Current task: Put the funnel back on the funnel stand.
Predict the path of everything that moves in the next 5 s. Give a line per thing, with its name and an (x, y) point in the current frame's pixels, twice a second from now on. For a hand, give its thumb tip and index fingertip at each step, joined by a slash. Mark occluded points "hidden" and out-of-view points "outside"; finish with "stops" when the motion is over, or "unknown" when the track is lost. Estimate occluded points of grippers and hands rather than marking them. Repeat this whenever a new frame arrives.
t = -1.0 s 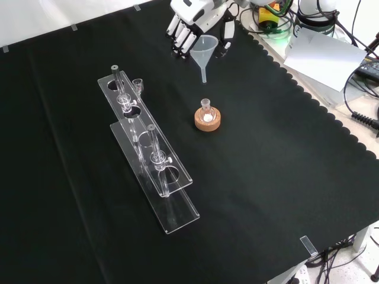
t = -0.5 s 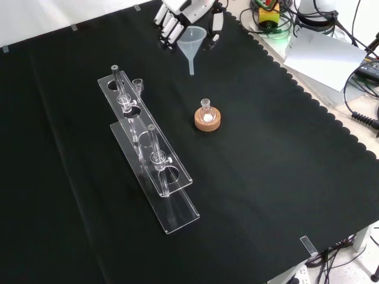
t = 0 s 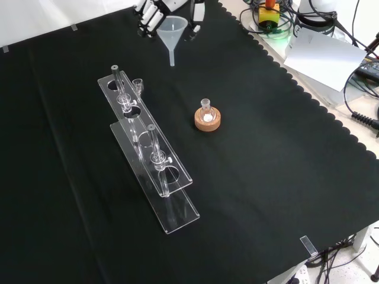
translucent plastic funnel: (171, 34) (147, 33) (131, 43) (124, 51) (120, 51) (118, 54) (115, 58) (114, 66) (112, 74) (112, 78) (112, 78)
white five-fingered robot hand: (187, 39)/(152, 38) (164, 38)/(127, 37) (146, 49)/(109, 48) (139, 57)/(102, 57) (136, 57)/(98, 57) (133, 59)/(95, 59) (130, 64)/(93, 64) (131, 68)/(90, 70) (132, 72)/(87, 77) (138, 68)/(88, 72) (146, 59)/(94, 59)

